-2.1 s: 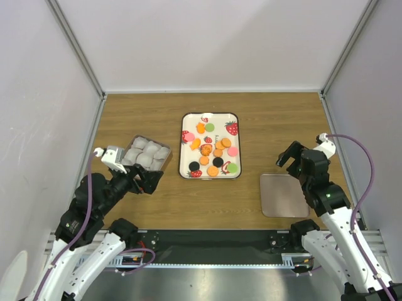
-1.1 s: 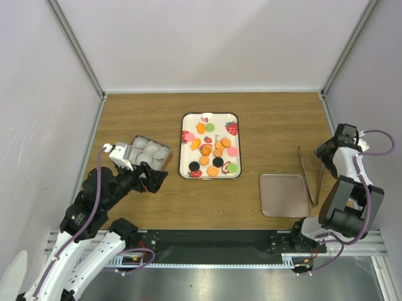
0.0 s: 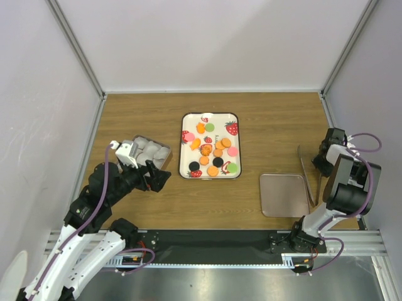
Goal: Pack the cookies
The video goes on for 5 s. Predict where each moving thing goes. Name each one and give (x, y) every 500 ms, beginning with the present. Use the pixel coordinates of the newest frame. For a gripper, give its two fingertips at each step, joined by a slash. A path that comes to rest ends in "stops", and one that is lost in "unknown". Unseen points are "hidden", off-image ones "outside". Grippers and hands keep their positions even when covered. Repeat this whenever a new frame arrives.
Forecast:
metal tongs: (312, 175) (311, 173) (308, 165) (308, 155) (301, 144) (254, 133) (209, 137) (196, 138) (192, 137) (190, 137) (189, 138)
square metal tin lid: (285, 196) (285, 196) (279, 196) (274, 196) stops
robot's left gripper: (151, 168)/(170, 172) (151, 168)/(170, 172) (150, 168)/(169, 172) (151, 168)/(169, 173) (151, 168)/(170, 173) (164, 164)/(180, 169) (189, 155)/(196, 161) (195, 153)/(199, 158) (198, 154)/(195, 159) stops
robot's right gripper: (318, 167)/(325, 175) (318, 164)/(325, 169) (320, 161)/(323, 163) (323, 150)/(324, 151) (328, 137)/(328, 137) (274, 115)/(274, 116) (212, 131)/(212, 132) (198, 122)/(198, 122) (197, 121)/(197, 121) (188, 120)/(188, 120) (190, 120)/(190, 120)

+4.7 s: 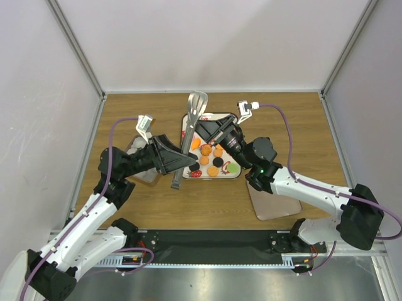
metal tongs: (188, 138) (190, 137) (195, 138) (197, 140) (194, 135) (194, 136) (190, 134) (189, 138) (188, 144) (187, 147) (187, 149)
robot's left gripper: (197, 157)/(195, 159) (197, 157)/(196, 160) (196, 158)/(196, 160) (196, 159)/(196, 161) (191, 151)/(195, 153) (185, 152)/(194, 152) (181, 147)/(191, 147) (179, 150)/(188, 151) (179, 155)/(187, 157) (178, 159)/(186, 160) (178, 160)/(187, 161)
robot's right gripper: (188, 120)/(188, 120) (191, 120)/(191, 120) (195, 118)/(196, 120) (223, 108)/(225, 112) (252, 117)/(263, 125) (247, 151)/(264, 152) (244, 155)/(260, 155) (244, 156)/(259, 156) stops

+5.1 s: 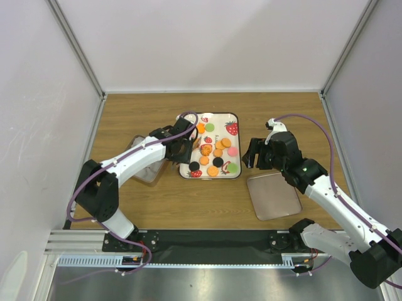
metal tongs: (187, 150) (187, 151) (187, 153) (187, 154) (187, 155) (186, 153) (178, 147) (160, 141) (150, 145) (140, 149) (135, 152)
orange fish-shaped cookie: (195, 144) (195, 144) (195, 144) (195, 144) (195, 144) (196, 142) (188, 132) (168, 121) (156, 128) (145, 136) (139, 140)
robot's left gripper: (178, 160)/(187, 162) (179, 161)/(187, 163) (179, 163)/(187, 165) (179, 163)/(188, 165) (179, 164)/(187, 166) (180, 163)/(186, 164) (177, 157)/(183, 159) (146, 152)/(153, 150) (135, 161)/(142, 159) (135, 165)/(141, 162) (136, 164)/(142, 162)

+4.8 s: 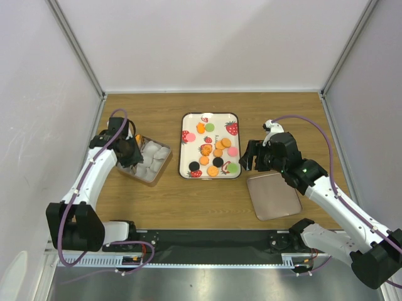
metal tongs: (135, 152) (136, 152) (136, 152) (136, 152) (133, 148) (162, 146) (189, 145) (185, 146) stops
robot's left gripper: (135, 164)/(141, 162) (136, 165)/(142, 162) (136, 165)/(143, 162) (135, 165)/(143, 162) (134, 163)/(142, 160) (158, 145)/(167, 144) (181, 154)/(190, 155) (176, 155)/(185, 156) stops

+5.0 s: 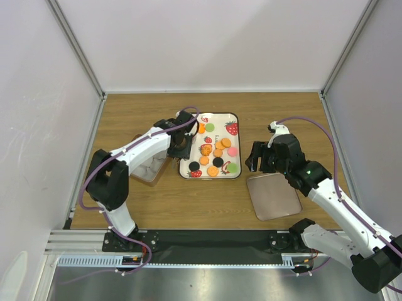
metal tongs: (184, 148) (184, 146) (179, 140) (153, 149) (145, 155) (144, 158) (144, 159) (151, 148) (186, 139) (212, 142) (214, 145)
round pink cookie: hidden (192, 135) (188, 128) (160, 134) (151, 140) (150, 144) (151, 146) hidden hidden hidden hidden
robot's left gripper: (176, 158)/(185, 159) (177, 156)/(184, 157) (172, 150)/(180, 151) (144, 158)/(152, 157) (141, 166)/(148, 164) (141, 168)/(149, 167) (140, 169)/(150, 168) (140, 165)/(149, 163) (181, 151)/(190, 152) (204, 152)/(213, 155) (205, 154)/(213, 158)

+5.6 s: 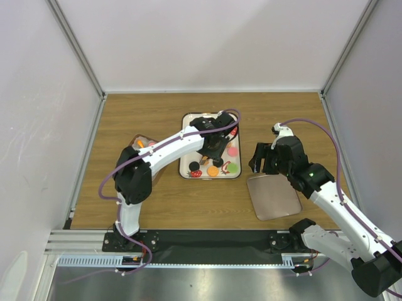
metal tongs: (217, 148) (217, 149) (217, 149) (217, 150) (217, 149) (209, 141) (163, 152) (148, 165) (151, 165) stops
round orange cookie: (226, 142) hidden hidden hidden hidden (217, 126) (172, 133) (155, 148) (159, 149) stops
robot's left gripper: (206, 155)/(214, 159) (207, 155)/(215, 159) (207, 156)/(216, 160) (207, 156)/(215, 161) (207, 155)/(215, 159) (204, 150)/(211, 153) (157, 161)/(165, 162) (143, 178)/(151, 177) (146, 175)/(155, 174) stops

